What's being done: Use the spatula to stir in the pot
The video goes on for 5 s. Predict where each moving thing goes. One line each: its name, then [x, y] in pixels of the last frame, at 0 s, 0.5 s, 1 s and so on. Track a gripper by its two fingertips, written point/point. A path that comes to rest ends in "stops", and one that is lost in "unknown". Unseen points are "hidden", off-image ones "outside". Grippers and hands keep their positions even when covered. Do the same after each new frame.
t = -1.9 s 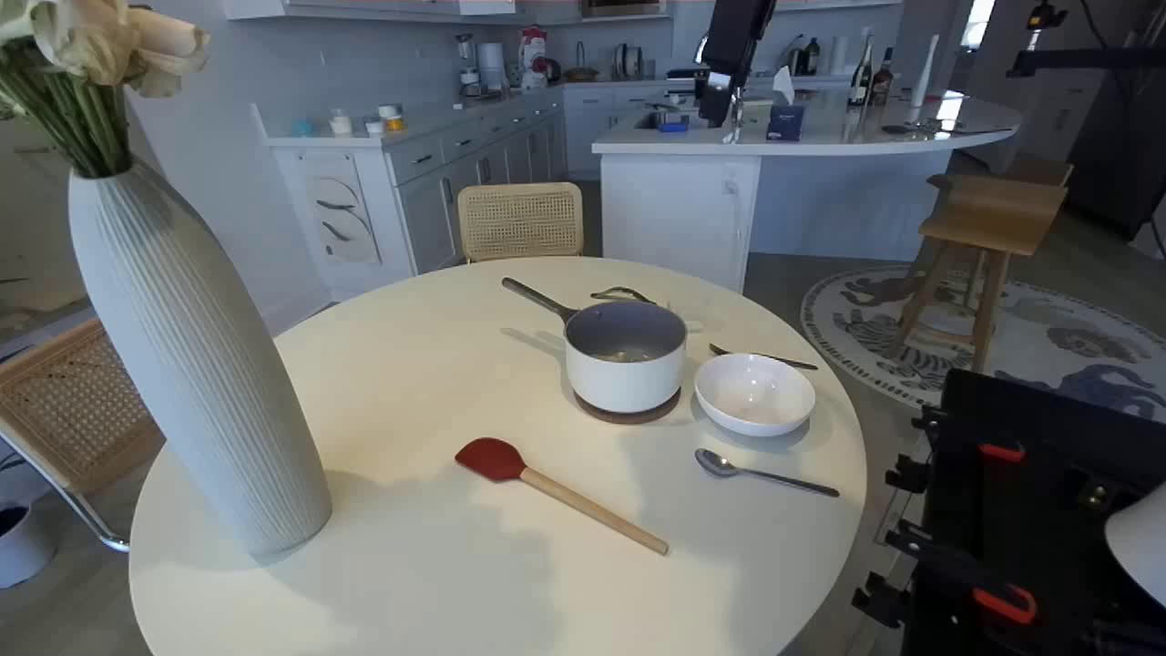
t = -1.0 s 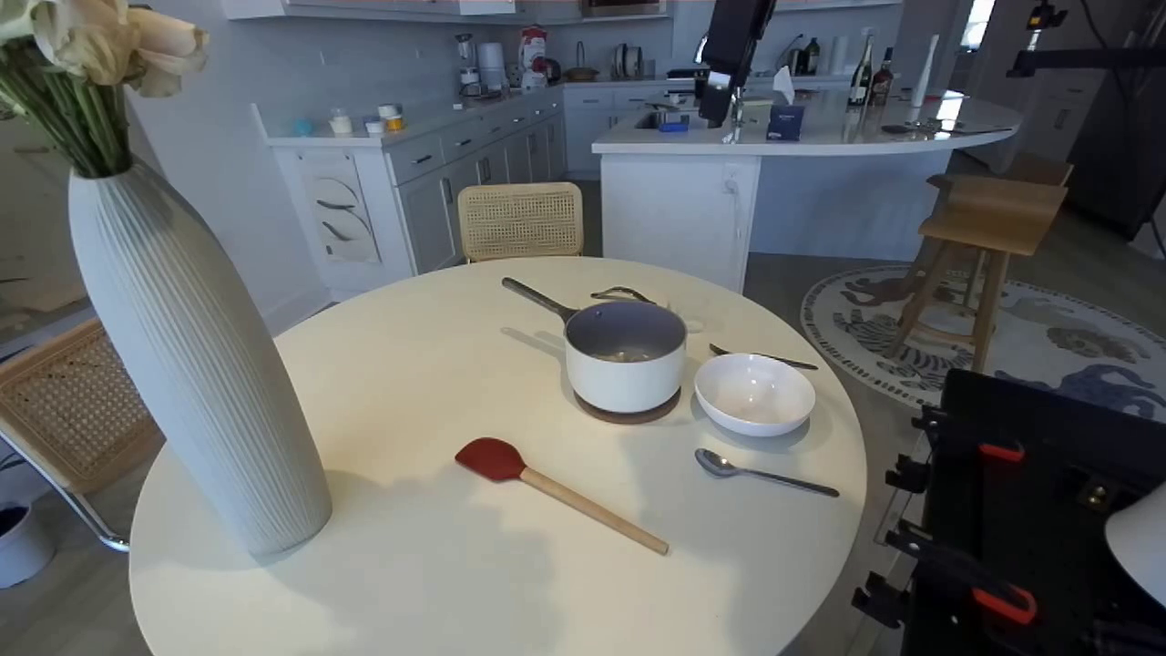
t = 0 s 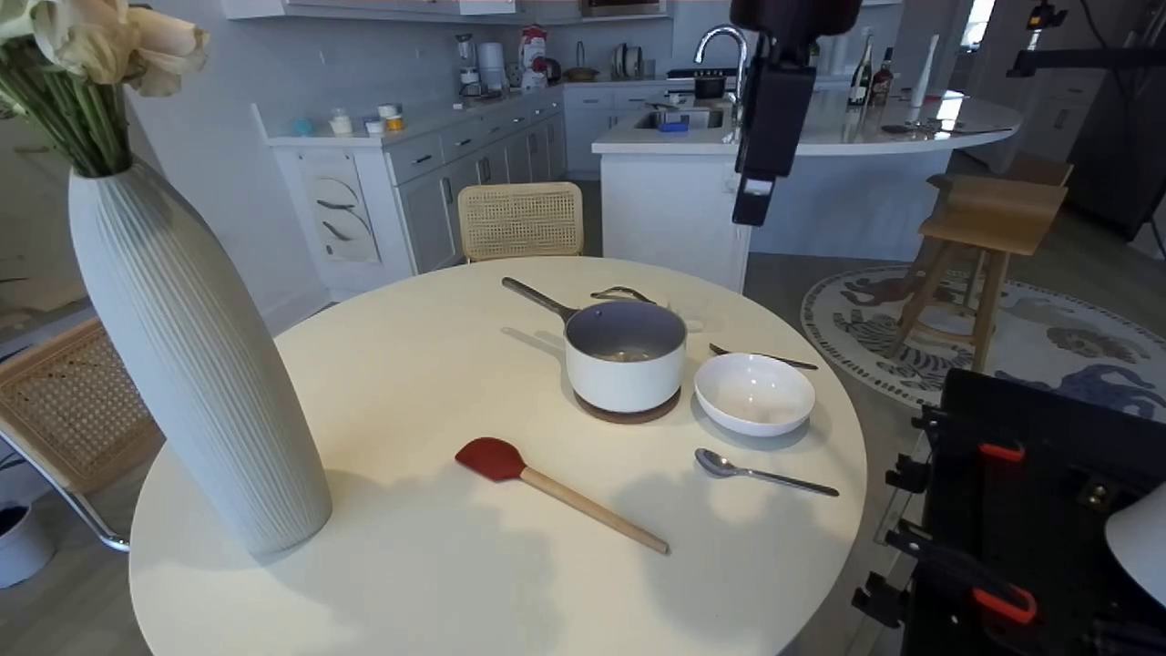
gripper: [743, 174]/[744, 220] [761, 264]/[760, 315] [740, 332]/[722, 387] [712, 379]/[680, 440] [684, 416]/[647, 475] [673, 454]/[639, 511] [660, 463]/[625, 518] [659, 472]/[624, 526] [655, 487]/[617, 538] [652, 500]/[616, 546] [636, 516]/[621, 534]

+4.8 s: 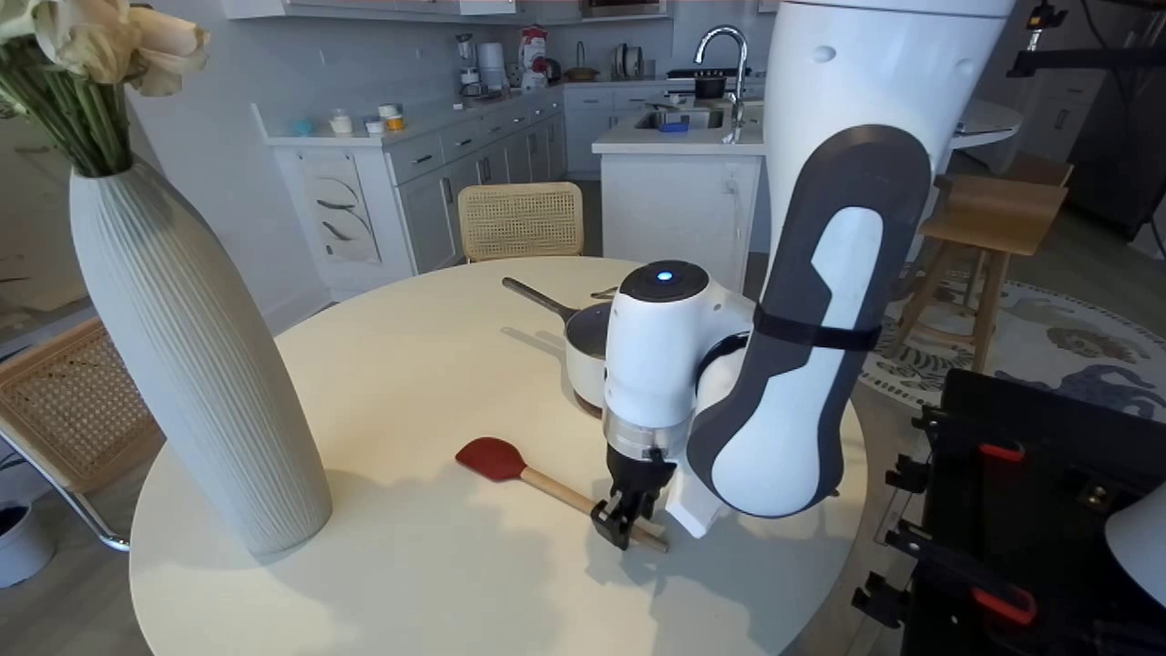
red spatula with wooden handle: [550, 490] [553, 487] [554, 480] [539, 441] [535, 386] [573, 314] [633, 269] [691, 229] [728, 241] [759, 259] [756, 289]
gripper: [642, 511]/[619, 540] [631, 522]/[624, 530] [629, 521]/[622, 530] [616, 472]/[610, 482] [625, 407]/[620, 418] [671, 313]/[668, 322] [732, 234]/[731, 242] [787, 201]/[787, 209] [830, 196]/[831, 203] [841, 226]/[842, 233] [828, 256]/[829, 263]

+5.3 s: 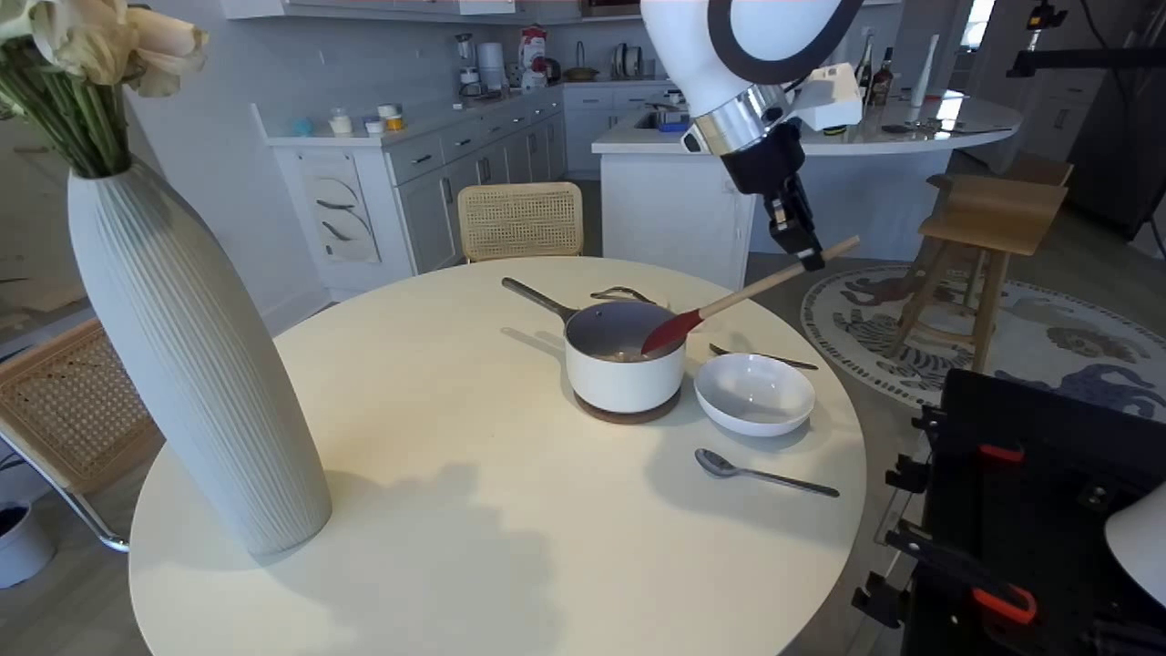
red spatula with wooden handle: [741, 297] [720, 308] [701, 317] [693, 318] [685, 319] [684, 320] [676, 310] [696, 308] [706, 306] [691, 314] [678, 313]
gripper: [814, 262]/[814, 268] [789, 279]/[789, 286] [766, 291]/[766, 298] [747, 295]/[746, 302] [747, 295]/[746, 302] [746, 297]/[745, 304] [734, 288]/[732, 295] [751, 282]/[749, 288] [755, 270]/[753, 276] [734, 276]/[733, 282] [711, 282]/[710, 287]

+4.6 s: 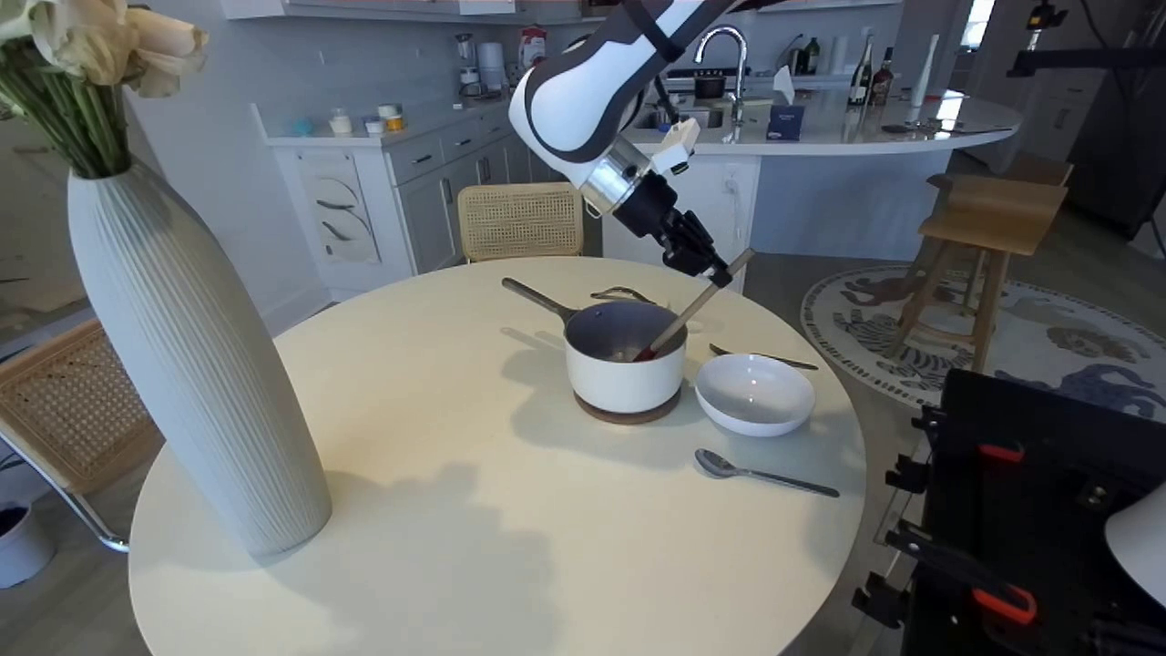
red spatula with wooden handle: [687, 315] [676, 313] [665, 310] [675, 305] [683, 310] [671, 313] [657, 314] [665, 312] [679, 310] [669, 310] [664, 300]
gripper: [727, 279]/[727, 284] [710, 281]/[708, 285] [706, 274]/[704, 279] [718, 266]/[716, 271] [725, 268]/[723, 273] [709, 277]/[706, 283] [693, 282]/[690, 288] [707, 278]/[704, 284] [720, 271]/[717, 278] [710, 273]/[706, 278] [703, 263]/[699, 268]

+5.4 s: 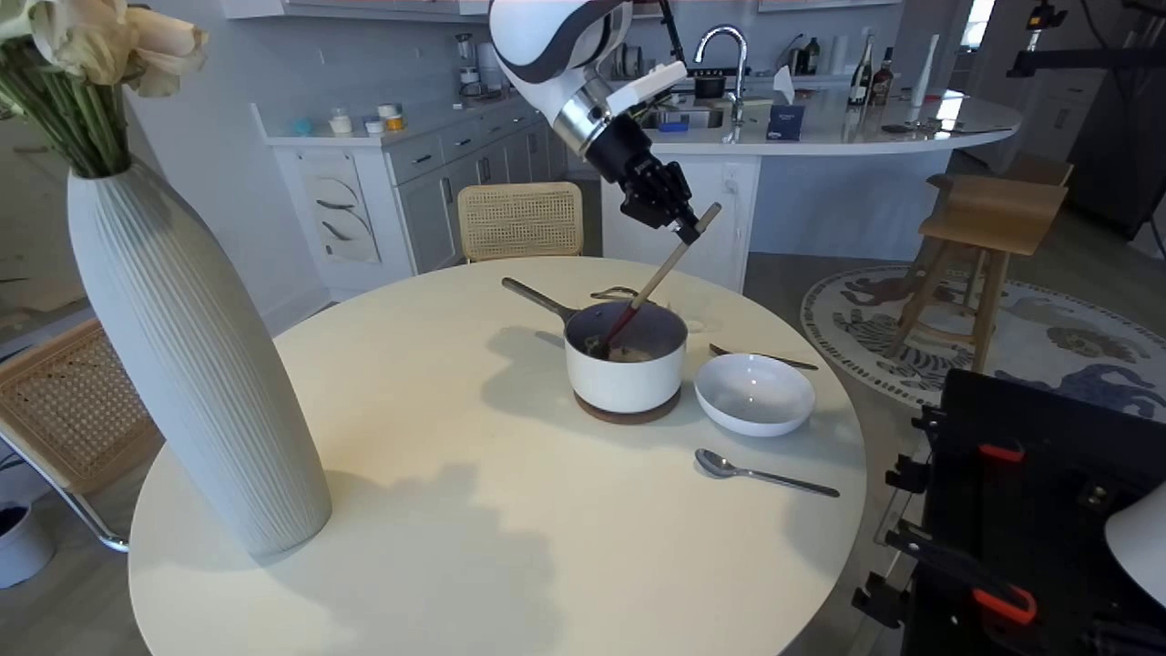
red spatula with wooden handle: [652, 282] [648, 247] [619, 233] [607, 245] [590, 283] [561, 345] [529, 412] [521, 450] [527, 455] [533, 469] [525, 459]
gripper: [698, 237]/[693, 242] [695, 203]/[691, 207] [678, 195]/[674, 199] [681, 201]/[678, 206] [688, 236]/[688, 242] [665, 315]/[666, 323] [631, 384]/[631, 393] [617, 431]/[616, 441] [624, 452]/[622, 462] [625, 477]/[622, 486] [615, 471]/[612, 481]

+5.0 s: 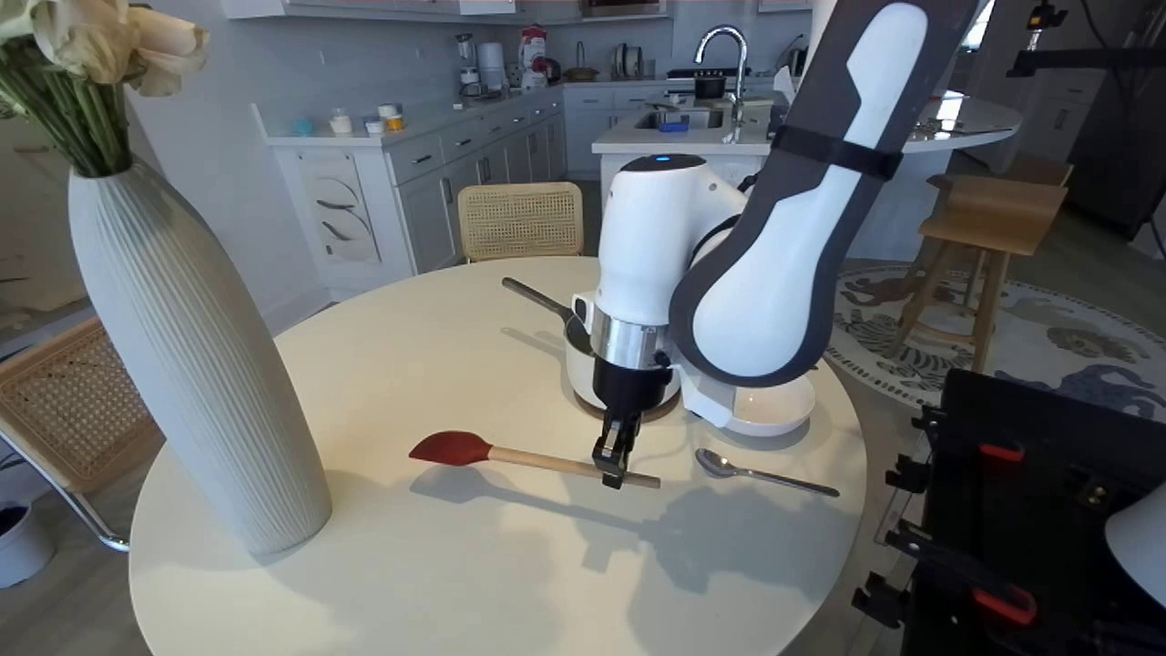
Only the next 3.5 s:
red spatula with wooden handle: [525, 459] [533, 460] [543, 497] [539, 504] stops
gripper: [615, 471]/[612, 481] [620, 468]/[617, 477] [630, 512]/[626, 523] [625, 530]/[621, 540] [624, 528]/[620, 539] [631, 507]/[613, 550] [627, 472]/[601, 527] [599, 397]/[566, 445]

